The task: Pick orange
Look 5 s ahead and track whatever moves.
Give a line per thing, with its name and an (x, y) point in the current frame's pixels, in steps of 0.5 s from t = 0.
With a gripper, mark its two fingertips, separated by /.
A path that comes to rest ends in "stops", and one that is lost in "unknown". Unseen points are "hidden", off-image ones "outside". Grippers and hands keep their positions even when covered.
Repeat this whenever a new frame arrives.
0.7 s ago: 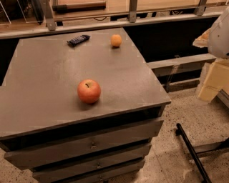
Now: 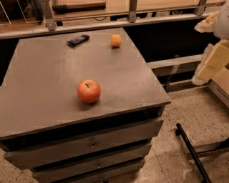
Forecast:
robot gripper: (196, 82)/(195, 28) (182, 71)/(187, 22) (168, 60)/(180, 16) (154, 50)/(172, 11) (144, 47)/(165, 13) (129, 43)/(153, 14) (118, 40)/(142, 15) (113, 42)/(136, 20) (108, 44)/(130, 25) (105, 45)/(126, 29) (104, 44)/(123, 30)

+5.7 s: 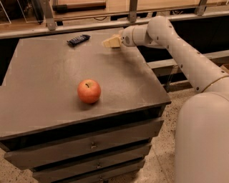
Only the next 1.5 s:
orange: (116, 41) (113, 38) (109, 35) (107, 33)
robot gripper: (103, 44)/(120, 32) (102, 39)/(115, 29) (101, 34)/(111, 26) (101, 31)/(108, 24)

